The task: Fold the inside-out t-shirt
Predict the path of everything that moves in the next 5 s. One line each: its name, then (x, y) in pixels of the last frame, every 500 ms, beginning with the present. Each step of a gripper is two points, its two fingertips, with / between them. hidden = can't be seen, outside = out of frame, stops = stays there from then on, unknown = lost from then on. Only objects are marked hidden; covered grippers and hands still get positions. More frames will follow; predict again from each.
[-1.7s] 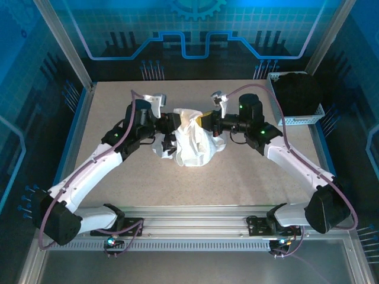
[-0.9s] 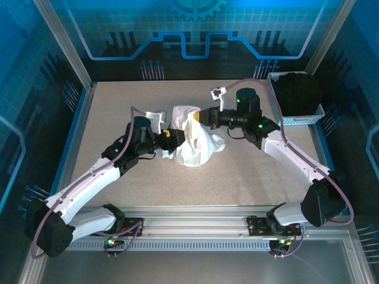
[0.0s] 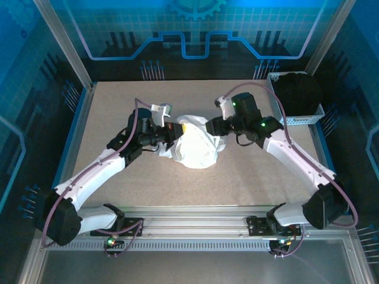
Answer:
robot's left gripper: (185, 128)/(185, 128) (185, 128)/(185, 128) (184, 128)/(184, 128) (171, 126)/(171, 126) (162, 130)/(173, 132) (188, 140)/(193, 143) (196, 136)/(196, 137) (196, 134)/(196, 134) (193, 133)/(193, 133) (192, 129)/(192, 128) (192, 130)/(192, 130)
robot's right gripper: (207, 125)/(216, 122) (211, 150)/(219, 145) (212, 146)/(212, 145) (201, 135)/(201, 135) (198, 130)/(198, 130) (197, 129)/(197, 129) (200, 126)/(201, 126) (198, 152)/(206, 147) (205, 141)/(206, 140) (201, 151)/(207, 144) (192, 150)/(196, 144)

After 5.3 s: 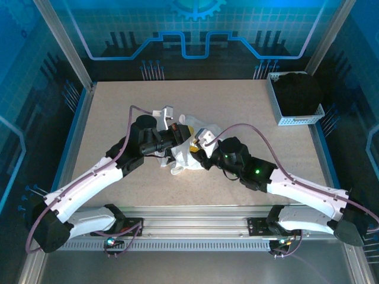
robot's left gripper: (193, 130)/(193, 130) (193, 130)/(193, 130) (193, 130)/(193, 130) (189, 134)/(194, 132) (201, 142)/(202, 142) (193, 136)/(193, 136) (187, 139)/(187, 139) (187, 139)/(187, 139) (186, 139)/(186, 139) (175, 140)/(181, 141) (174, 142)/(185, 145)
robot's right gripper: (191, 147)/(195, 143) (190, 141)/(194, 137) (201, 131)/(201, 131) (209, 128)/(209, 127) (209, 123)/(209, 123) (212, 120)/(212, 120) (206, 137)/(210, 135) (194, 155)/(199, 150) (198, 151)/(198, 151) (199, 135)/(199, 135) (197, 133)/(197, 133)

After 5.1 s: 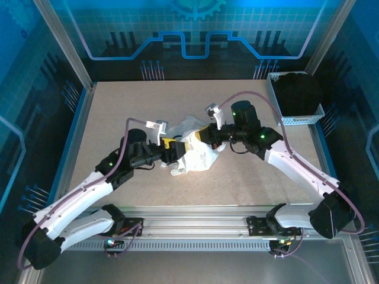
white t-shirt: (192, 147) (190, 146) (189, 146) (194, 149) (200, 154) (199, 156) (195, 136) (188, 102) (189, 130) (191, 149) (191, 152)
robot's left gripper: (177, 142)/(187, 144) (182, 132)/(182, 132) (176, 132)/(176, 132) (205, 146)/(205, 146) (186, 146)/(197, 149) (150, 152)/(161, 144) (161, 139)/(161, 138) (152, 86)/(152, 86) (187, 145)/(188, 145) (195, 158)/(203, 165) (161, 151)/(173, 147)
robot's right gripper: (197, 134)/(197, 134) (207, 131)/(207, 131) (211, 125)/(211, 125) (229, 141)/(229, 141) (228, 148)/(238, 145) (176, 139)/(187, 133) (181, 127)/(181, 127) (210, 102)/(210, 101) (209, 151)/(219, 144) (229, 134)/(241, 132) (193, 162)/(204, 154)

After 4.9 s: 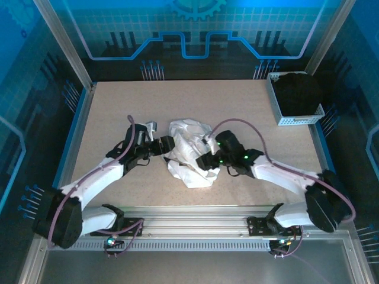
white t-shirt: (191, 153) (194, 150) (198, 147) (201, 145) (201, 150) (200, 155) (200, 159) (200, 159) (201, 157) (204, 152) (205, 151)
robot's left gripper: (161, 145)/(173, 142) (164, 162)/(172, 159) (171, 147)/(172, 147) (152, 128)/(152, 128) (147, 148)/(147, 148) (150, 169)/(150, 169) (151, 170)/(151, 170) (153, 169)/(153, 168) (154, 168)/(155, 168) (158, 152)/(171, 154) (174, 143)/(185, 148)
robot's right gripper: (199, 159)/(210, 152) (196, 149)/(196, 149) (219, 122)/(219, 122) (256, 104)/(256, 104) (258, 135)/(264, 136) (198, 150)/(209, 141) (189, 137)/(190, 137) (191, 146)/(200, 138) (194, 137)/(194, 137) (195, 123)/(195, 123) (198, 122)/(198, 122)

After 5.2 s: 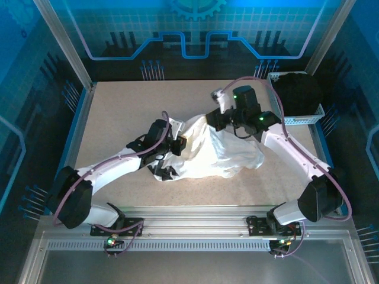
white t-shirt: (205, 151) (203, 154) (202, 156) stops
robot's left gripper: (185, 141)/(185, 141) (181, 136)/(181, 136) (181, 137)/(181, 137) (169, 135)/(170, 135) (160, 142)/(173, 145) (175, 143)/(188, 149) (191, 139)/(191, 139) (191, 139)/(191, 139) (185, 139)/(186, 139) (175, 139)/(179, 138) (168, 144)/(183, 149)
robot's right gripper: (205, 117)/(206, 117) (201, 138)/(210, 132) (193, 154)/(200, 148) (199, 135)/(199, 135) (193, 137)/(193, 137) (194, 136)/(194, 136) (202, 135)/(202, 135) (208, 147)/(217, 143) (204, 149)/(204, 148) (203, 144)/(203, 144) (201, 146)/(201, 146)

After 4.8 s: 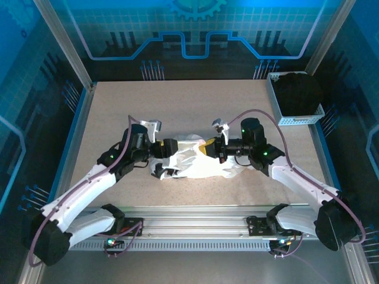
robot's left gripper: (163, 143)/(177, 144) (177, 145)/(188, 153) (181, 148)/(188, 153) (190, 145)/(197, 151) (195, 144)/(195, 144) (190, 138)/(190, 138) (190, 138)/(190, 138) (190, 139)/(190, 139) (180, 135)/(180, 135) (175, 142)/(178, 142) (172, 150)/(179, 153)
robot's right gripper: (201, 147)/(201, 147) (203, 145)/(203, 145) (203, 145)/(203, 145) (204, 146)/(204, 146) (212, 140)/(213, 139) (211, 143)/(216, 139) (201, 162)/(206, 155) (205, 155)/(206, 154) (220, 139)/(220, 139) (213, 140)/(213, 140) (206, 140)/(206, 140)

